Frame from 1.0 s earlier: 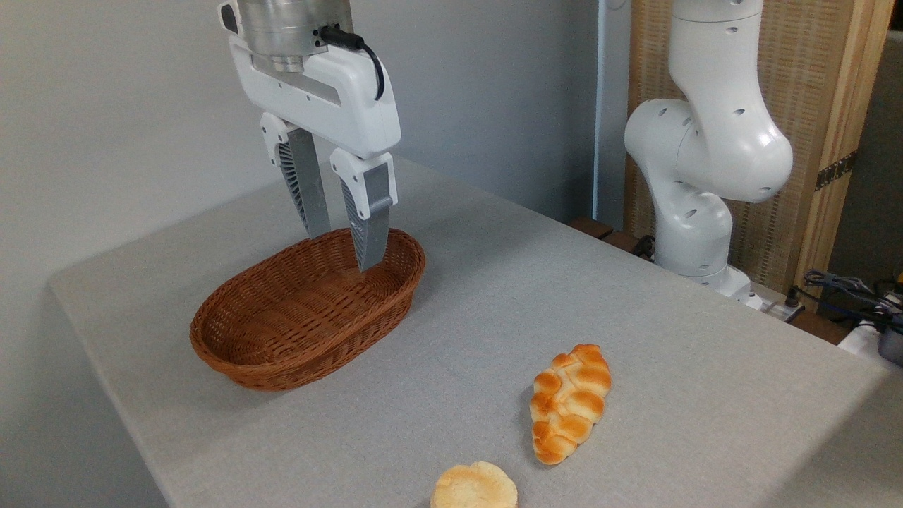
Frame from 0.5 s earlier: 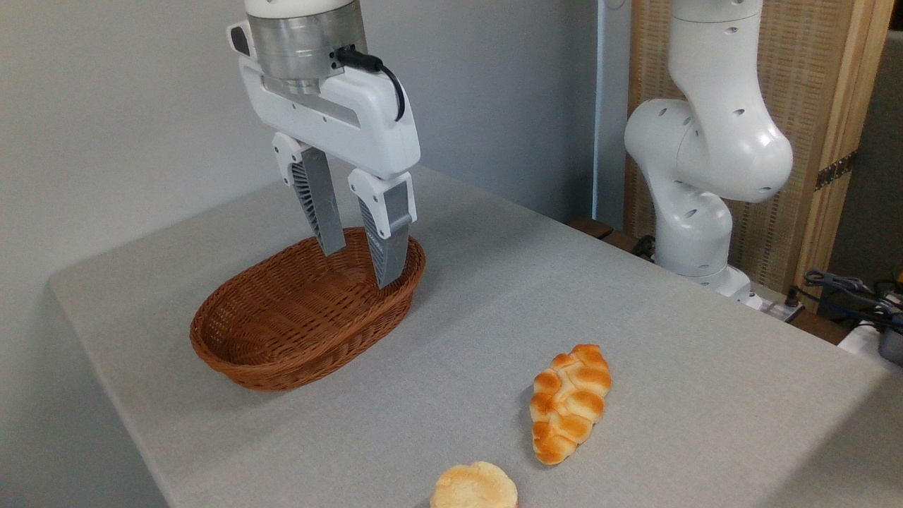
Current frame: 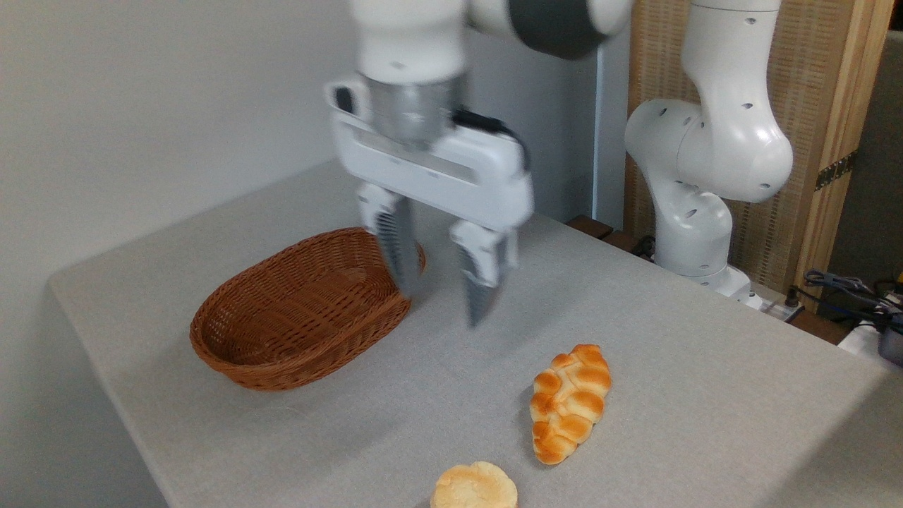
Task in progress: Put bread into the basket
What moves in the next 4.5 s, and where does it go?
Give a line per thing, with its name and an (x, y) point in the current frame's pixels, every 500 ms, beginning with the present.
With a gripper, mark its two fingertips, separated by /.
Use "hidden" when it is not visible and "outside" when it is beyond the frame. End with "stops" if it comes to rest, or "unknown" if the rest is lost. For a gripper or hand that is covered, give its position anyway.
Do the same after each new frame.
braided bread loaf: (570, 402) (570, 402) (570, 402) (567, 402) (508, 337) (365, 260) (318, 304) (299, 322) stops
robot gripper: (408, 296)/(474, 326) (532, 367)/(604, 395) (539, 375)/(604, 405) (553, 381)/(598, 397) (501, 305)/(538, 325) (363, 236)/(394, 253) (306, 258)/(341, 281) (294, 258)/(334, 285) (312, 243)/(357, 272) (330, 229)/(380, 260)

